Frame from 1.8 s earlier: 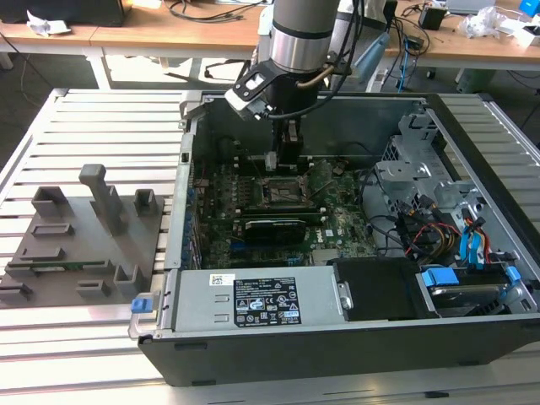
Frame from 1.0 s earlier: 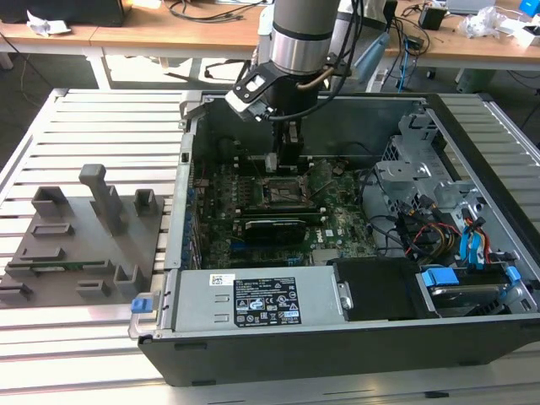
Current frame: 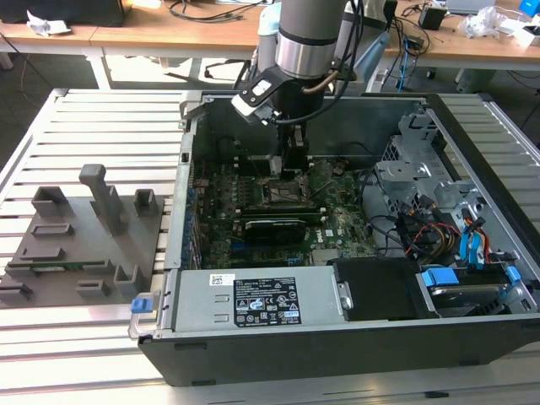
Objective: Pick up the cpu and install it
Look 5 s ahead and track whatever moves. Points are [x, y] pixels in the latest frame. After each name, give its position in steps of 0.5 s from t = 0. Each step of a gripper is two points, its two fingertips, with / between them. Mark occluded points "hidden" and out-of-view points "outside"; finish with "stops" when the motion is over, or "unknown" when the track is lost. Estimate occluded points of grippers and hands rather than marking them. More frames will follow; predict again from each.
silver square CPU: [284, 166] [285, 170] [286, 175] [285, 181] [284, 186] stops
gripper: [284, 188]/[281, 170] [286, 191]/[283, 173] [286, 197]/[283, 179] [285, 201]/[282, 184] [284, 205]/[282, 187] stops

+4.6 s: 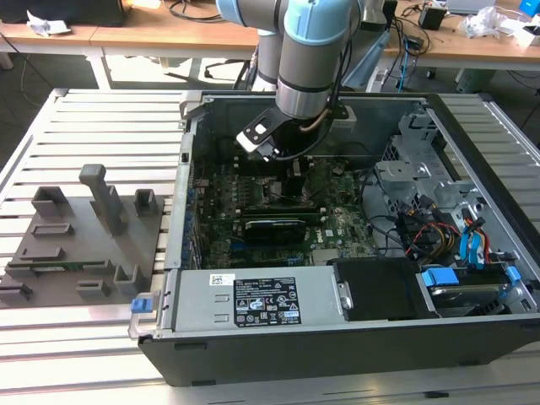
gripper: [284, 209]/[281, 189] [284, 208]/[281, 188] [284, 204]/[281, 184] [283, 201]/[281, 189] [280, 198]/[280, 198] [280, 200]/[280, 200] [285, 200]/[285, 200] [287, 198]/[287, 198] [288, 193]/[288, 193] [289, 185]/[289, 185] [290, 181]/[290, 181]

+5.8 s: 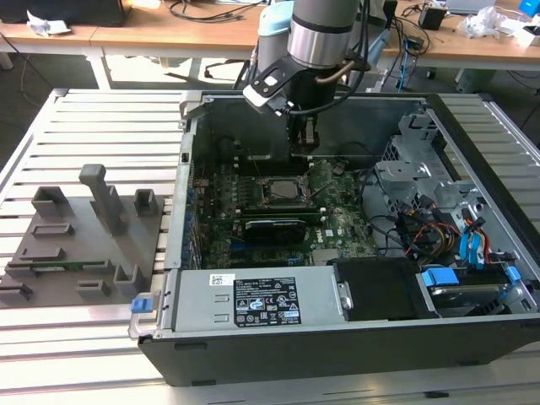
gripper: [291, 174]/[291, 173] [292, 167]/[292, 167] [293, 163]/[293, 163] [294, 157]/[293, 157] [295, 150]/[294, 149] [295, 148]/[295, 147] [295, 148]/[295, 147] [295, 148]/[295, 147] [295, 148]/[295, 147] [299, 148]/[299, 147] [307, 148]/[307, 148]

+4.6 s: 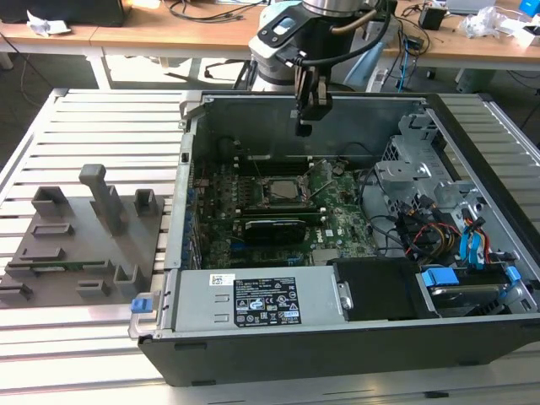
gripper: [301, 148]/[301, 147] [309, 148]/[309, 148] [317, 150]/[317, 150] [324, 154]/[324, 154] [330, 156]/[329, 155] [333, 158]/[333, 158] [335, 161]/[335, 160] [337, 162]/[337, 162] [338, 165]/[338, 165] [339, 169]/[339, 169] [340, 173]/[340, 173]

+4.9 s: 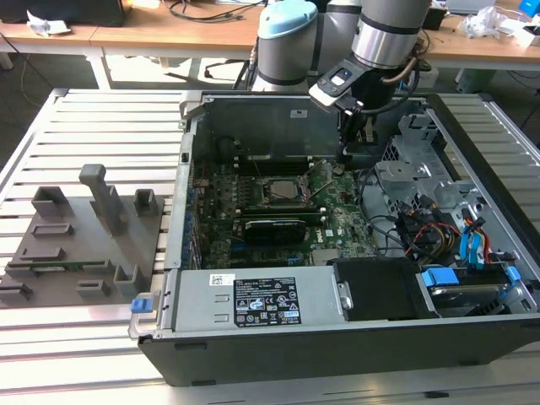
gripper: [339, 173]/[339, 172] [340, 176]/[340, 176] [338, 181]/[338, 181] [336, 183]/[336, 182] [335, 183]/[335, 182] [334, 183]/[334, 182] [330, 183]/[330, 183] [328, 183]/[328, 183] [327, 183]/[327, 183] stops

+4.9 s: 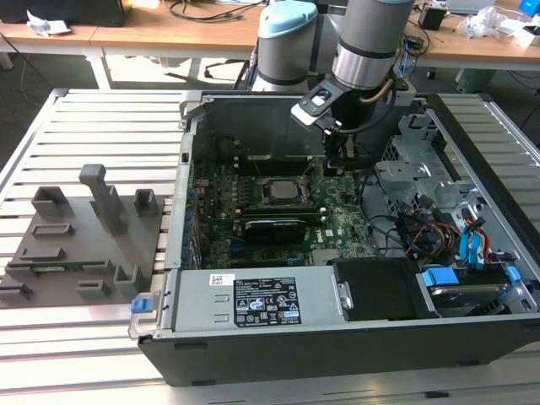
hinged metal CPU socket load plate: [313, 176] [311, 176] [309, 176] [308, 175] [306, 175] [301, 177] [289, 186] [284, 189] stops
gripper: [324, 183]/[324, 183] [321, 183]/[321, 183] [318, 183]/[318, 183] [316, 183]/[315, 183] [313, 183]/[313, 183] [310, 183]/[310, 183] [307, 183]/[307, 183] [306, 184]/[306, 183] stops

